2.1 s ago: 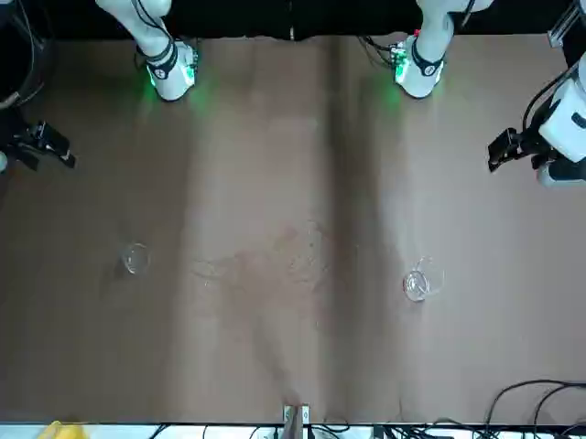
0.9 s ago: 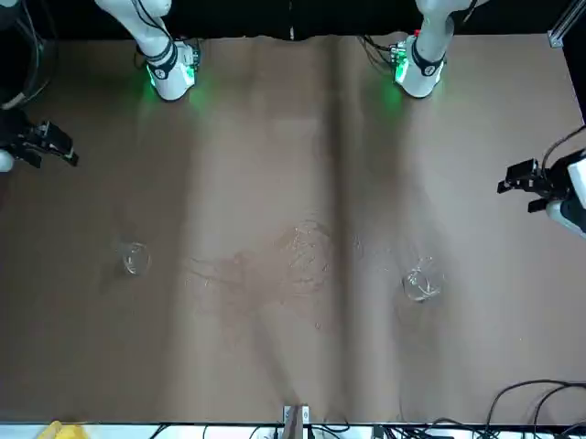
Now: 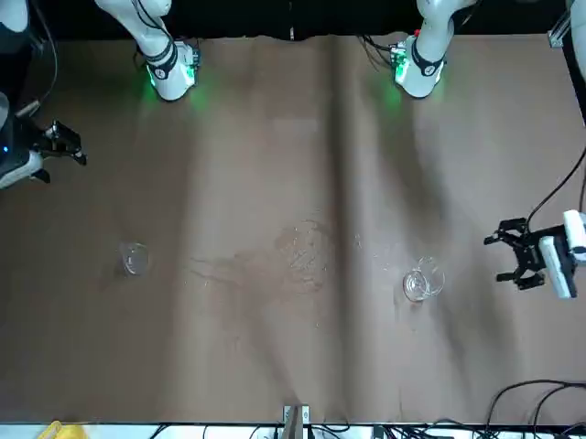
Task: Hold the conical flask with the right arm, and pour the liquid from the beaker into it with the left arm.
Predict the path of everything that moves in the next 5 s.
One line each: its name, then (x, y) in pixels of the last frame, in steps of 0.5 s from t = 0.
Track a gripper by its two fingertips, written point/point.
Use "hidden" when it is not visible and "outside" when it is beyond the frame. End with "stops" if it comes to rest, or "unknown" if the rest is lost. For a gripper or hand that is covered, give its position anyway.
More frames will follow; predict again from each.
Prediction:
clear glass beaker: (424, 280) (424, 280) (424, 280) (423, 280) (421, 281) (421, 282) (418, 284) (416, 285) (411, 288) (410, 290) (408, 293)
left gripper: (86, 163)/(49, 180) (89, 168)/(56, 192) (81, 177)/(57, 210) (77, 186)/(65, 226) (87, 192)/(81, 234) (101, 206)/(96, 245) (112, 214)/(105, 250) (119, 219)/(112, 254) (127, 222)/(121, 254) (131, 227)/(126, 254) (128, 235)/(125, 254)
right gripper: (484, 241)/(496, 278) (460, 259)/(470, 298) (446, 264)/(454, 301) (438, 267)/(445, 304) (426, 268)/(433, 304) (422, 267)/(429, 303) (416, 268)/(422, 303) (410, 270)/(417, 305) (405, 273)/(412, 308) (403, 275)/(411, 310) (401, 277)/(409, 313)

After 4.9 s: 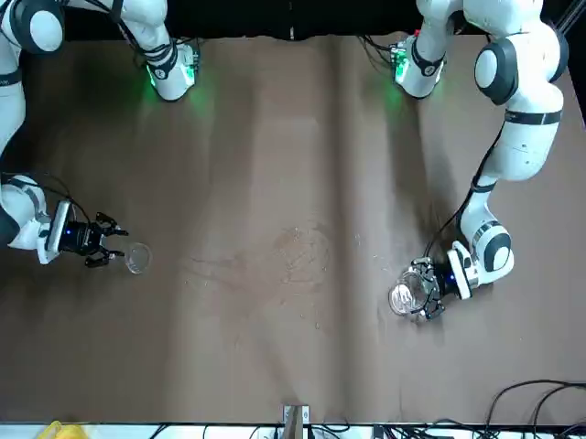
clear conical flask: (136, 257) (137, 256) (139, 256) (157, 265) (190, 272) (225, 273) (259, 269) (276, 264) (281, 262) (290, 256) (294, 252)
clear glass beaker: (408, 293) (403, 294) (401, 296) (399, 298) (403, 303) (395, 300) (372, 289) (346, 275) (328, 262) (313, 246) (312, 238)
left gripper: (128, 234)/(125, 254) (130, 237)/(127, 253) (132, 240)/(130, 256) (149, 249)/(147, 266) (186, 258)/(184, 275) (224, 256)/(221, 274) (261, 254)/(257, 272) (281, 249)/(277, 267) (287, 247)/(282, 265) (296, 241)/(291, 258) (302, 237)/(296, 254)
right gripper: (402, 277)/(410, 313) (395, 279)/(404, 314) (392, 282)/(401, 317) (389, 284)/(399, 319) (394, 289)/(403, 327) (387, 283)/(395, 326) (371, 268)/(375, 314) (347, 256)/(350, 301) (331, 245)/(334, 289) (317, 230)/(318, 272) (316, 224)/(317, 263)

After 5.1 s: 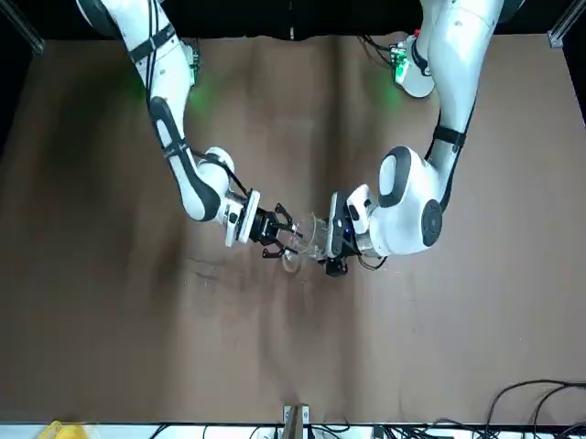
clear conical flask: (295, 252) (296, 249) (298, 247) (298, 246) (298, 245) (298, 245) (299, 244) stops
clear glass beaker: (313, 237) (315, 223) stops
left gripper: (303, 236)/(298, 253) (305, 233)/(301, 250) (306, 232)/(302, 249) (307, 230)/(302, 248) (307, 230)/(303, 248) (307, 230)/(303, 248) (308, 230)/(304, 247) stops
right gripper: (317, 223)/(318, 262) (320, 212)/(321, 247) (320, 209)/(321, 244) (319, 208)/(320, 242) (318, 208)/(321, 243) (318, 208)/(322, 244) (317, 208)/(323, 244) (317, 207)/(324, 243) stops

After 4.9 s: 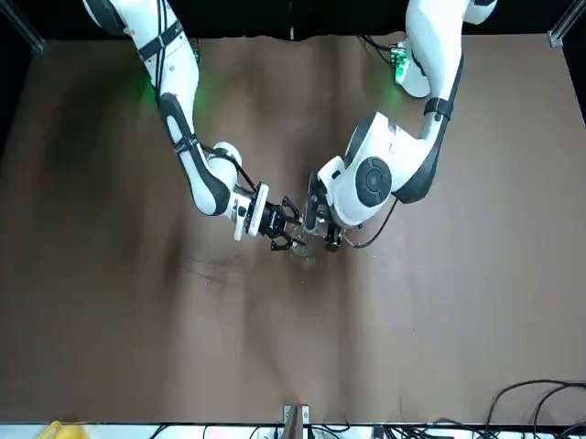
clear conical flask: (301, 241) (301, 240) (303, 239) (305, 236) (306, 235) (306, 234) (308, 233) (309, 231) (309, 231) (309, 231) (302, 239)
clear glass beaker: (317, 219) (317, 219) (321, 218) (320, 216) (320, 216) (320, 216) (320, 216) (319, 216) (319, 215) (319, 214) (329, 217)
left gripper: (310, 227)/(306, 244) (310, 226)/(306, 243) (311, 225)/(307, 242) (314, 222)/(309, 239) (314, 221)/(309, 238) (314, 220)/(310, 237) (316, 218)/(312, 236) (317, 217)/(313, 234) (317, 217)/(313, 234) (317, 217)/(313, 234) (311, 225)/(306, 242)
right gripper: (316, 204)/(323, 240) (315, 203)/(324, 238) (320, 202)/(329, 237) (317, 201)/(327, 235) (317, 200)/(327, 236) (317, 200)/(328, 236) (316, 200)/(328, 236) (316, 200)/(328, 236) (315, 199)/(327, 235) (317, 199)/(326, 234) (330, 202)/(333, 241)

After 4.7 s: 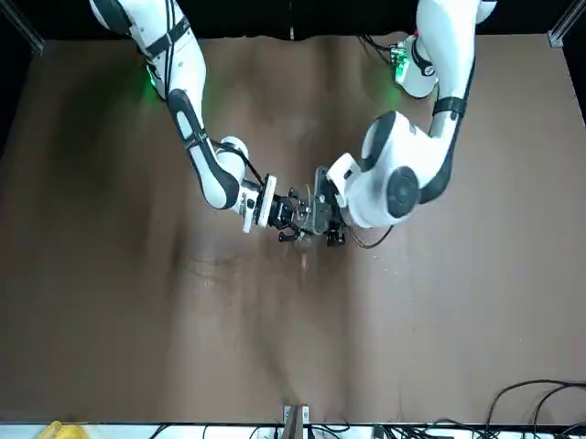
clear conical flask: (309, 231) (297, 245) (274, 265) (231, 278) (191, 273) (157, 262) (141, 256) (140, 256) stops
clear glass beaker: (317, 212) (340, 222) (372, 232) (403, 241) (414, 248) (408, 250) (405, 251) stops
left gripper: (317, 217)/(313, 234) (305, 232)/(300, 249) (282, 255)/(275, 271) (235, 267)/(228, 282) (191, 260)/(185, 276) (156, 247)/(150, 263) (138, 241)/(133, 257) (136, 241)/(131, 258) (127, 230)/(114, 265) (109, 227)/(98, 264) (92, 218)/(83, 256)
right gripper: (318, 198)/(323, 233) (341, 206)/(342, 248) (372, 214)/(367, 261) (400, 225)/(394, 269) (409, 234)/(405, 272) (404, 236)/(402, 271) (400, 237)/(399, 271) (399, 238)/(398, 272) (400, 239)/(400, 274) (405, 240)/(406, 279) (436, 253)/(441, 290)

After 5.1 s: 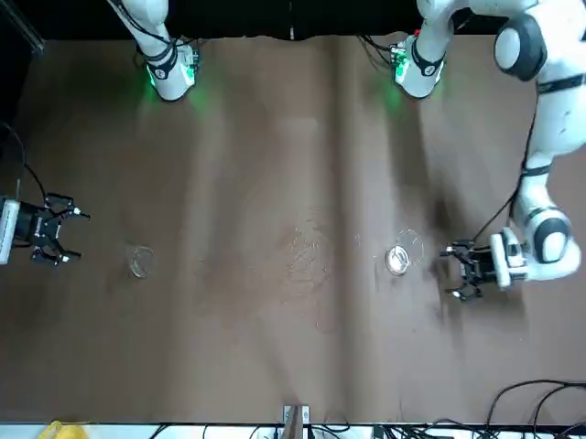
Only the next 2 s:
left gripper: (90, 217)/(81, 255) (86, 196)/(71, 231) (80, 169)/(59, 196) (82, 152)/(52, 171) (84, 140)/(47, 153)
right gripper: (440, 254)/(446, 292) (460, 253)/(469, 295) (454, 246)/(474, 282) (455, 222)/(488, 238) (456, 205)/(498, 205)

